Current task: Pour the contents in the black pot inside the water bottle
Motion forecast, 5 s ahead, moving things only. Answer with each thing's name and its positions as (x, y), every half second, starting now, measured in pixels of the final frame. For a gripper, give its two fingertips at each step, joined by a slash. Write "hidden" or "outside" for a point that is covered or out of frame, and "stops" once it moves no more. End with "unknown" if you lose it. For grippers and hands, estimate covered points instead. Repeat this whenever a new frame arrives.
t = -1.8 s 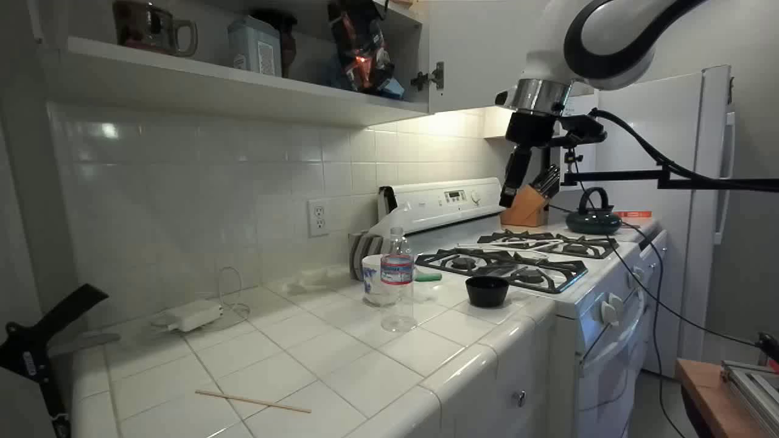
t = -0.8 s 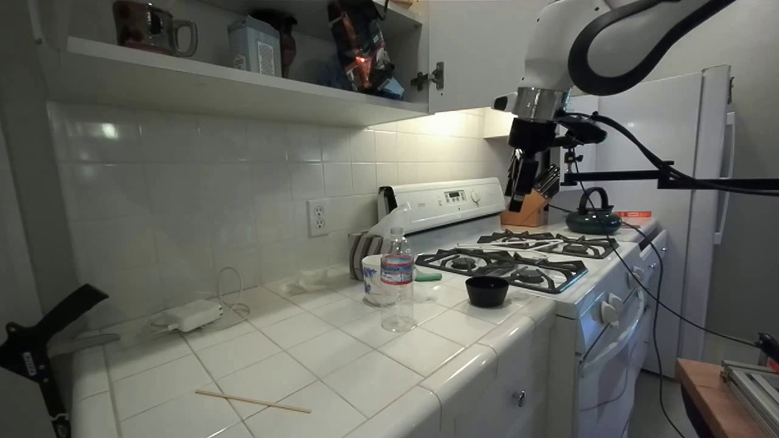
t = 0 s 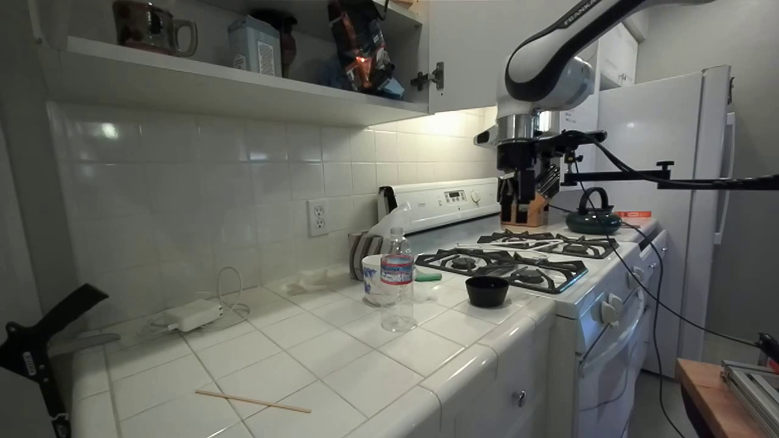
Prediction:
gripper: (507, 222)/(521, 224) (501, 227)/(514, 228) (487, 232)/(501, 233) (480, 252)/(488, 250) (478, 256)/(479, 256) (481, 263)/(479, 263) (489, 270)/(486, 270) (490, 276)/(487, 276) (489, 279)/(487, 279) (482, 277)/(481, 278) (488, 277)/(487, 279)

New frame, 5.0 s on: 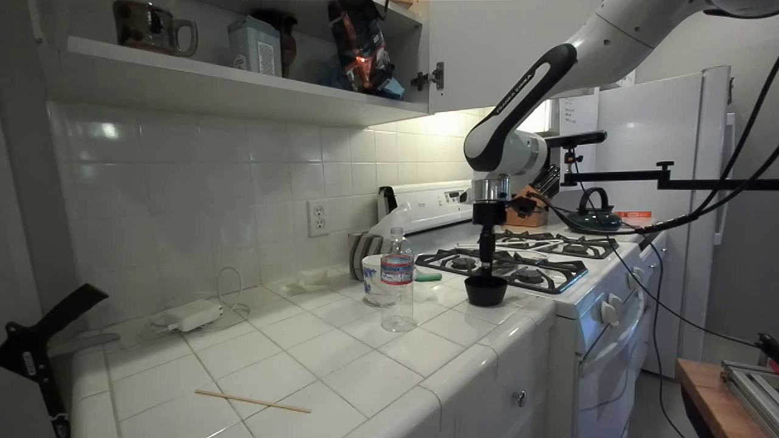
small black pot: (487, 290) (487, 290) (487, 290) (486, 290) (486, 288) (486, 280) (481, 262) (477, 243) (472, 228) (468, 225) (460, 224)
gripper: (488, 277)/(487, 279) (484, 274)/(483, 276) (484, 277)/(484, 279) (487, 282)/(487, 282) (489, 282)/(489, 282) (488, 273)/(488, 273) (480, 255)/(480, 256) (478, 236)/(478, 236) (467, 214)/(467, 214) (468, 217)/(468, 217) (459, 220)/(459, 220)

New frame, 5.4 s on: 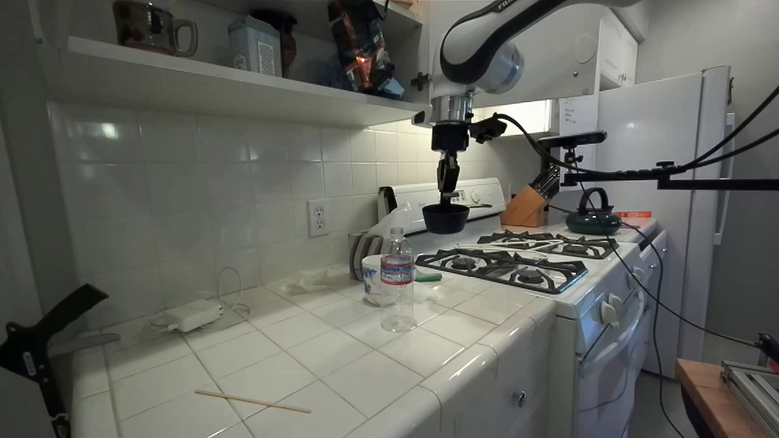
small black pot: (448, 218) (435, 205) (423, 194) (414, 191) (410, 190) (406, 190) (403, 192) (402, 195) (402, 199) stops
gripper: (446, 210)/(446, 210) (434, 196)/(434, 196) (421, 187)/(421, 187) (411, 181)/(411, 182) (408, 181)/(408, 181) (402, 180)/(403, 180) (400, 182)/(400, 182) (399, 184)/(399, 184) (399, 189)/(400, 190) stops

